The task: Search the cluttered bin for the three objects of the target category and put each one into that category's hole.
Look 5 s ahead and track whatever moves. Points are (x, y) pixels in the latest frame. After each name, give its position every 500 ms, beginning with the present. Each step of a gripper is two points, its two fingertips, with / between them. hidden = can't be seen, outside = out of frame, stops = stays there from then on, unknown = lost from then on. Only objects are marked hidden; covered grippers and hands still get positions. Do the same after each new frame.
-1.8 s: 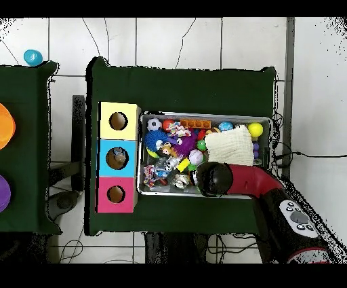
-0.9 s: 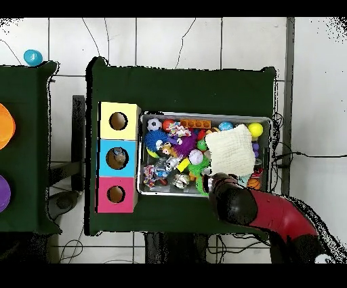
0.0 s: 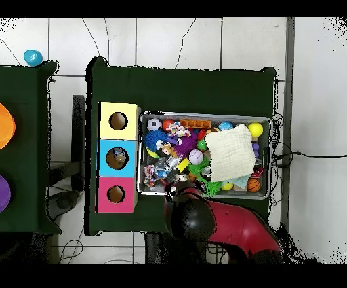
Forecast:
robot gripper: (172, 178)/(188, 178) (168, 177)/(183, 178) (164, 177)/(180, 177) (167, 178)/(182, 178) (166, 181)/(180, 182) (160, 184)/(174, 184) (157, 183)/(171, 184) (157, 180)/(170, 181) (156, 178)/(169, 180) (153, 179)/(167, 180) (151, 179)/(165, 181)

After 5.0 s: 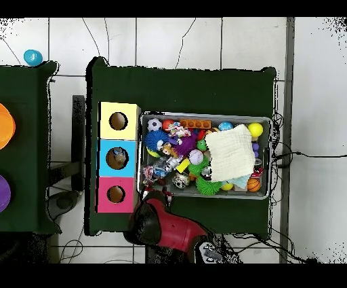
robot gripper: (151, 179)/(165, 181) (150, 176)/(165, 178) (151, 171)/(166, 173) (152, 165)/(167, 168) (153, 163)/(167, 166) (154, 163)/(168, 165) (154, 161)/(167, 164) (153, 158)/(167, 160) (153, 158)/(167, 161) (153, 160)/(166, 163) (152, 165)/(166, 167)

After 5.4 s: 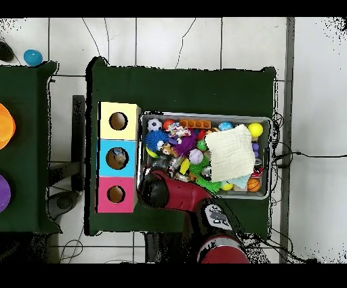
turquoise plastic cup: (33, 58) (33, 58) (33, 58) (33, 58) (33, 58) (33, 58) (33, 58) (33, 58) (33, 58) (25, 52) hidden
robot gripper: (152, 167)/(166, 170) (152, 169)/(166, 172) (152, 171)/(165, 174) (152, 171)/(165, 174) (153, 172)/(165, 174) (156, 171)/(161, 172) (156, 172)/(161, 173) (155, 172)/(160, 173) (153, 173)/(158, 174) (147, 172)/(154, 173) (143, 173)/(154, 175)

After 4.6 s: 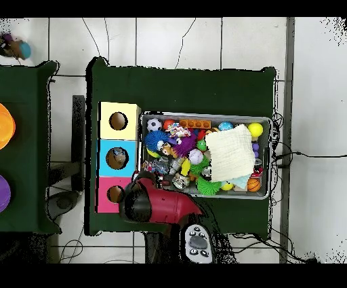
robot gripper: (145, 172)/(153, 173) (142, 173)/(154, 175) (143, 174)/(157, 176) (149, 173)/(163, 175) (149, 174)/(163, 176) (149, 177)/(163, 179) (149, 180)/(163, 182) (153, 178)/(167, 180) (156, 174)/(170, 176) (157, 170)/(171, 172) (157, 166)/(171, 168)

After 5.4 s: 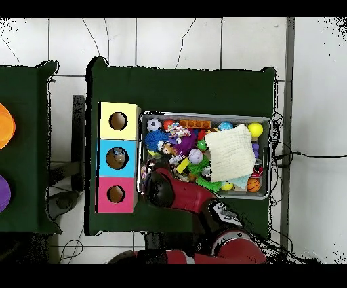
robot gripper: (156, 162)/(170, 164) (156, 158)/(170, 160) (156, 158)/(170, 160) (155, 158)/(169, 160) (155, 158)/(168, 161) (154, 158)/(166, 160) (155, 157)/(165, 159) (154, 157)/(163, 159) (152, 158)/(161, 160) (149, 160)/(158, 162) (150, 164)/(159, 166)

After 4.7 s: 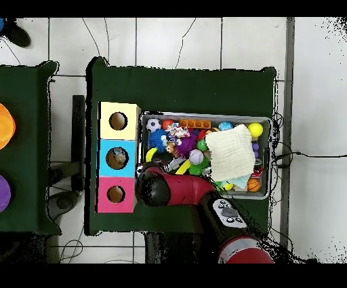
white baseball: (196, 158) (196, 158) (210, 164) (221, 169) (217, 165) stops
cream cloth: (230, 153) (230, 153) (234, 154) stops
curved yellow and black toy: (152, 155) (157, 157) (189, 164) (210, 168) (205, 166) stops
robot gripper: (149, 161)/(157, 164) (151, 166)/(160, 168) (187, 172)/(196, 174) (210, 177)/(219, 178) (205, 174)/(214, 176) (203, 175)/(211, 177) (179, 183)/(188, 184) (158, 194)/(167, 195) (153, 201)/(161, 201) (155, 205)/(163, 205) (155, 209)/(164, 209)

